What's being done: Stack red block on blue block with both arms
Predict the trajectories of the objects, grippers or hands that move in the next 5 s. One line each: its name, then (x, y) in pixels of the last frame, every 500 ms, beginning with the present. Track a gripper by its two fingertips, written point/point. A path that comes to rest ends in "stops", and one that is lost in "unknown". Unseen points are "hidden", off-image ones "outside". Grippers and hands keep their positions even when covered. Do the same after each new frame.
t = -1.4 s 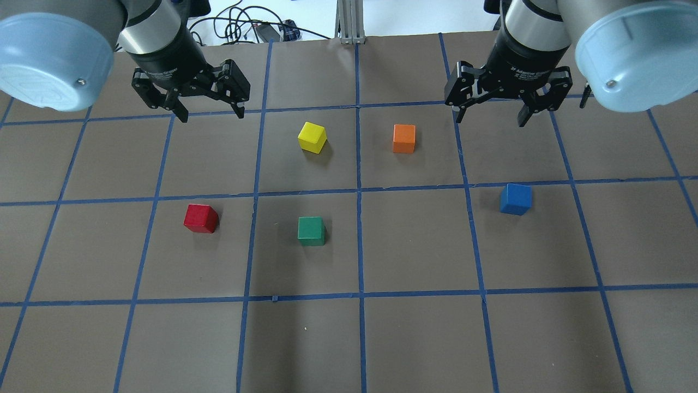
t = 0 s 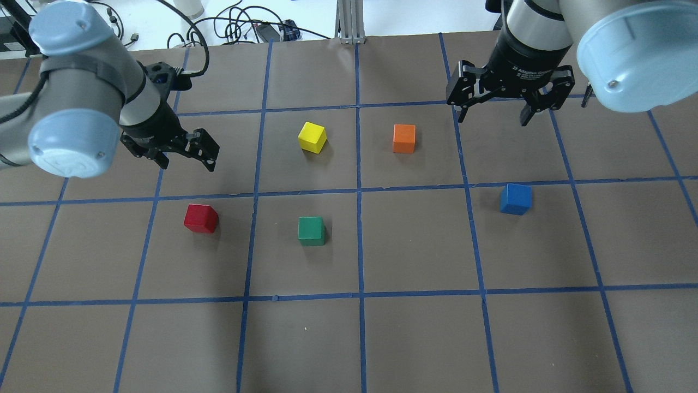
red block: (201, 218) (201, 218) (201, 218) (200, 218) (201, 206) (228, 178) (300, 172) (356, 189) (379, 203) (386, 206) (386, 206)
robot's left gripper: (168, 164)/(211, 166) (174, 191)/(214, 196) (177, 210)/(215, 216) (183, 224)/(218, 230) (180, 217)/(201, 222) (213, 187)/(235, 192) (294, 177)/(318, 177) (349, 200)/(373, 200) (369, 214)/(391, 214) (371, 216)/(397, 216) (356, 195)/(397, 194)

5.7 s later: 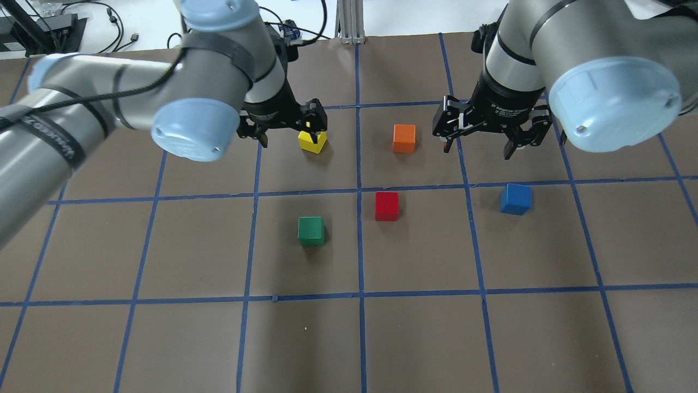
red block: (386, 206) (386, 206) (386, 206) (386, 206) (386, 206) (386, 206) (423, 194) (466, 180) (495, 180) (516, 186) (526, 190)
robot's left gripper: (269, 143)/(314, 139) (198, 116)/(249, 112) (186, 126)/(237, 123) (188, 125)/(239, 121) (187, 124)/(239, 120) stops
robot's right gripper: (449, 148)/(504, 154) (421, 165)/(470, 172) (389, 180)/(433, 187) (381, 186)/(421, 194) (371, 194)/(410, 202) (372, 199)/(408, 205) (385, 195)/(408, 198) (443, 176)/(468, 177) (504, 169)/(530, 169) (517, 180)/(543, 180) (515, 185)/(540, 185)

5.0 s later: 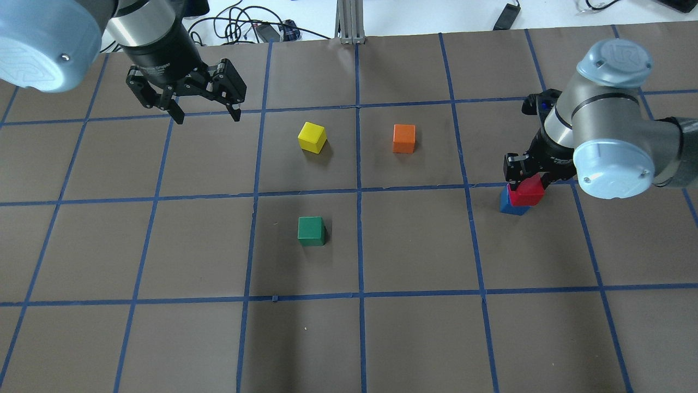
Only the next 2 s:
robot's right gripper: (515, 185)/(540, 185) (514, 179)/(539, 179) (509, 180)/(547, 179) (515, 148)/(562, 147) (498, 125)/(553, 125)

